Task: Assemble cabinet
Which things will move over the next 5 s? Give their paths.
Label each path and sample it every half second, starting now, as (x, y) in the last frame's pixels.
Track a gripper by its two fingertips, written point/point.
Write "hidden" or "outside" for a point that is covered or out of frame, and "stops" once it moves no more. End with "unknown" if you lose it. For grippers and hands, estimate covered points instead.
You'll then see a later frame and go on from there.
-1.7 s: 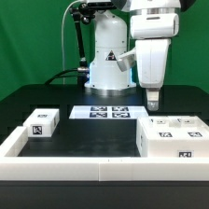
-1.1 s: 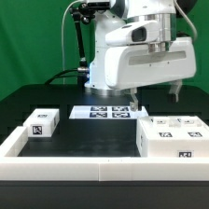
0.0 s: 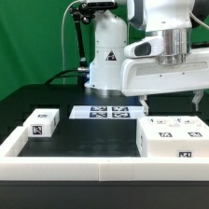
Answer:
white cabinet body with doors: (176, 139) (176, 139) (176, 139) (176, 139) (176, 139) (176, 139) (175, 138) (173, 138) (173, 135) (173, 131) (173, 127)
gripper: (152, 115)/(190, 111) (154, 121)/(191, 117) (149, 127)/(186, 124) (137, 133)/(174, 131) (138, 134)/(174, 131) (145, 137)/(183, 134) (145, 137)/(181, 134) (160, 136)/(163, 136) (162, 135)/(162, 135) (164, 114)/(164, 114) (164, 110)/(164, 110)

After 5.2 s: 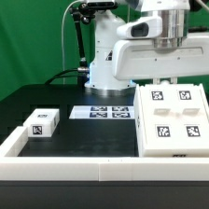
white cabinet body with doors: (173, 125) (173, 123) (173, 120) (173, 119) (173, 116) (168, 120) (170, 126) stops
gripper: (163, 101)/(163, 101) (165, 95)/(165, 95) (165, 85)/(165, 85) (165, 84)/(165, 84) (168, 77)/(168, 77) (161, 81)/(161, 81) (164, 80)/(164, 80) (151, 82)/(177, 80) (116, 88)/(155, 86) (86, 96)/(124, 94) (83, 97)/(120, 95)

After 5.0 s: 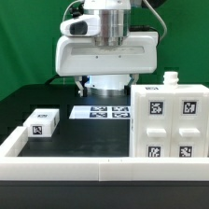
white rectangular cabinet top: (41, 122) (41, 122) (41, 122) (41, 122) (41, 122) (45, 120) (54, 114) (65, 106) (87, 92) (109, 78) (127, 67)
gripper: (83, 97)/(120, 95) (42, 104)/(79, 103) (41, 104)/(77, 103) (30, 112)/(66, 111) (23, 117)/(58, 115) (25, 121)/(58, 119) (30, 121)/(55, 119) (46, 106)/(71, 104) (77, 82)/(103, 80) (91, 76)/(118, 75) (104, 67)/(132, 66)

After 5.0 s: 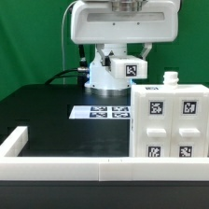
white rectangular cabinet top: (127, 67) (155, 56) (165, 54) (169, 57) (176, 61) (179, 64) (177, 66) (175, 75) stops
gripper: (104, 67)/(132, 66) (140, 52)/(170, 52) (144, 51)/(175, 51) (146, 49)/(178, 49) (152, 59)/(185, 59) (155, 61)/(188, 62) (152, 64)/(185, 64) (151, 72)/(184, 73) (146, 74)/(190, 74) (143, 60)/(191, 60) (140, 65)/(188, 64)

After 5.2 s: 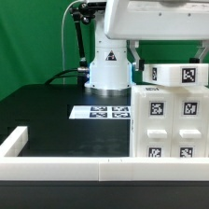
white cabinet body with doors: (170, 127) (170, 127) (170, 127) (169, 126) (171, 126) (173, 126) (175, 126) (177, 126) (179, 126) stops
white rectangular cabinet top: (176, 75) (176, 75) (175, 75) (170, 75) (171, 75) (174, 75) (176, 75) (178, 76) stops
gripper: (142, 68)/(190, 67) (151, 72)/(187, 72) (152, 72)/(186, 72) (155, 72)/(190, 73) (159, 72)/(191, 74) (170, 73)/(190, 74) (184, 74)/(186, 75) (189, 73)/(188, 75) (192, 62)/(195, 61) (189, 59)/outside (181, 61)/outside

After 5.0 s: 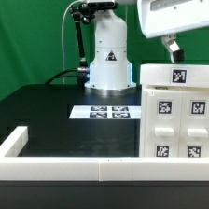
gripper: (181, 61)/outside (173, 62)/outside (177, 65)/outside (189, 71)/(196, 62) (175, 76)/(178, 69) (172, 75)/(175, 69) (170, 75)/(176, 70) (162, 74)/(185, 70) (160, 73)/(195, 72) (162, 72)/(199, 73) (174, 73)/(205, 75)

